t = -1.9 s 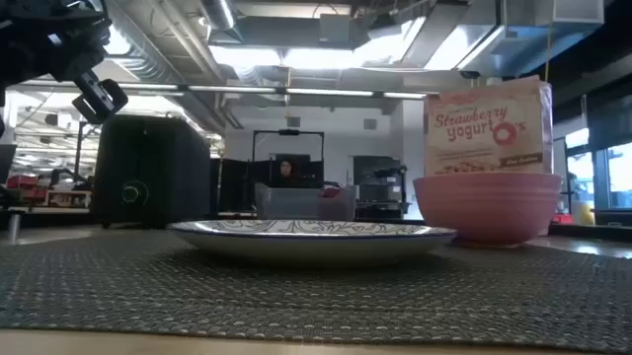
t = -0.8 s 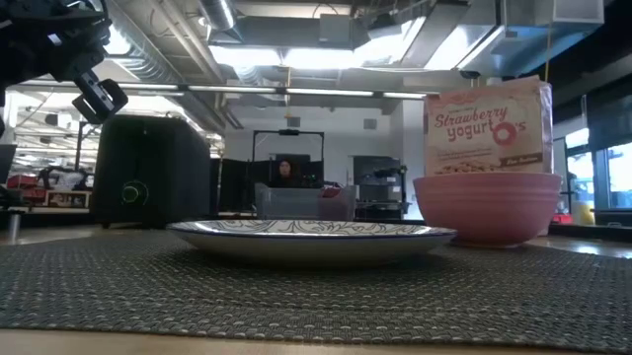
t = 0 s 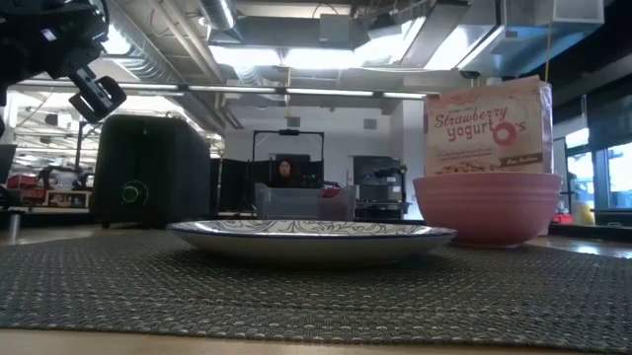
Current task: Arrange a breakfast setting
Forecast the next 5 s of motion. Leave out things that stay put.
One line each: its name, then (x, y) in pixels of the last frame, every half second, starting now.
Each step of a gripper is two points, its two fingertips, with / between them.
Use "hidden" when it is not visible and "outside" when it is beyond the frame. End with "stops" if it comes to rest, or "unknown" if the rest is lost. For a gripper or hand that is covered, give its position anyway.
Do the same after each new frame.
robot's left gripper: (96, 15)/(94, 13) (167, 53)/(167, 52) (165, 32)/(165, 30) (172, 8)/(172, 7) (237, 12)/(237, 11) (289, 29)/(290, 29) (325, 45)/(325, 44) (336, 37)/(337, 36) (391, 64)/(391, 63) (419, 79)/(423, 76) (420, 85)/(430, 75)
robot's right gripper: outside outside (522, 36)/(522, 36) (515, 41)/(515, 41) (509, 49)/(509, 49) (506, 56)/(506, 56) (506, 56)/(506, 56) (504, 61)/(504, 61) (502, 65)/(502, 65) (502, 75)/(502, 75) (504, 74)/(504, 74)

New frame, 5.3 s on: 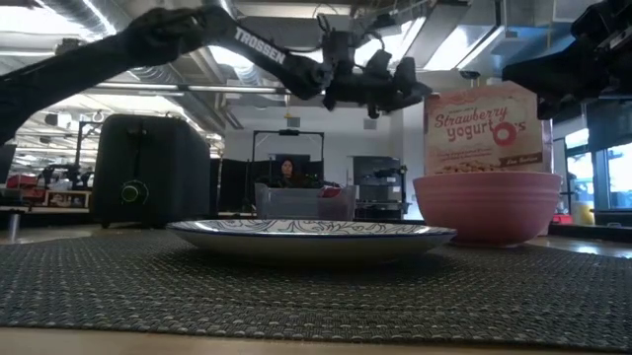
pink strawberry yogurt cereal box: (489, 160) (501, 160) (501, 159) (502, 159) (502, 159) (505, 156) (486, 122) (457, 89) (419, 51) (378, 12) (381, 15)
robot's left gripper: (425, 98)/(435, 90) (443, 93)/(449, 83) (450, 94)/(452, 84) (447, 107)/(453, 99) (449, 109)/(456, 104) (464, 100)/(465, 99) (448, 57)/(448, 57) (420, 18)/(420, 18) outside outside outside
robot's right gripper: (504, 74)/(504, 74) (504, 75)/(504, 75) (504, 75)/(504, 75) (501, 74)/(501, 74) (501, 73)/(501, 73) (501, 73)/(501, 73) (503, 69)/(500, 73) (509, 64)/(495, 83) (508, 62)/(495, 81) (499, 14)/(488, 37) outside/(434, 20)

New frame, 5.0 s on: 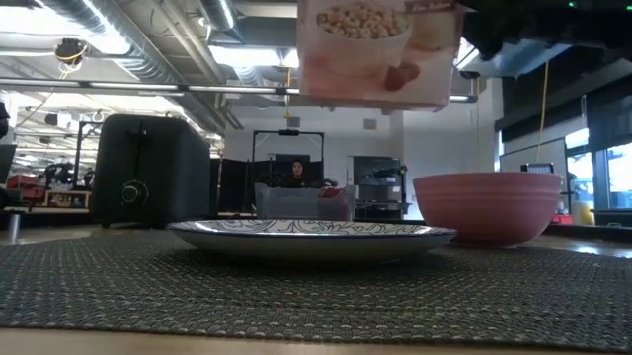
pink strawberry yogurt cereal box: (381, 15) (382, 19) (393, 30) (421, 0) (413, 0) hidden hidden hidden hidden hidden (351, 27)
robot's left gripper: outside outside outside outside (286, 27)/(296, 5) (331, 3)/outside outside outside outside outside (270, 37)/(267, 22)
robot's right gripper: outside/(434, 20) (417, 21)/(416, 22) (432, 16)/(432, 16) outside outside outside outside outside outside outside (508, 1)/(495, 20)

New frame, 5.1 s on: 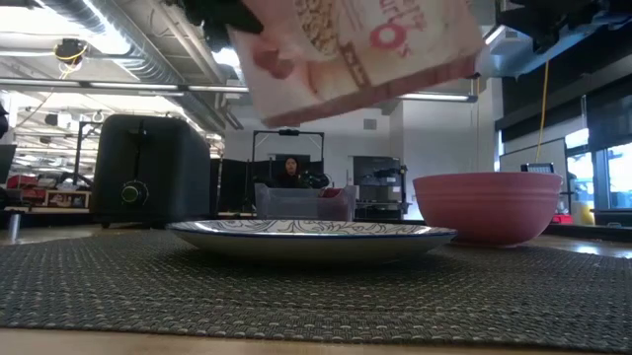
pink strawberry yogurt cereal box: (351, 27) (357, 36) (364, 45) (368, 55) (367, 62) (371, 62) (371, 63) (369, 65) (372, 63) stops
robot's left gripper: (264, 45)/(261, 30) (272, 34)/(271, 18) (285, 21)/(285, 5) (290, 24)/(290, 11) (288, 21)/(289, 9) (291, 25)/(291, 13) (293, 24)/(294, 13) (291, 23)/(291, 10) (291, 26)/(292, 14) (292, 22)/(293, 9) (291, 22)/(293, 9)
robot's right gripper: (508, 1)/(496, 19) (505, 6)/(494, 24) (507, 12)/(495, 29) stops

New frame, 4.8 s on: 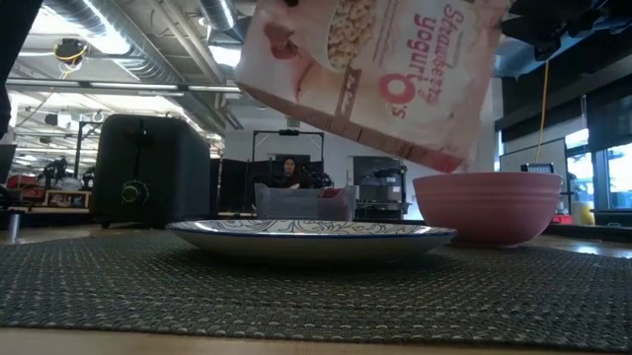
pink strawberry yogurt cereal box: (374, 60) (371, 60) (366, 66) (365, 68) (363, 70) (363, 67) (363, 70) (362, 72) (362, 73) (361, 73) (364, 64)

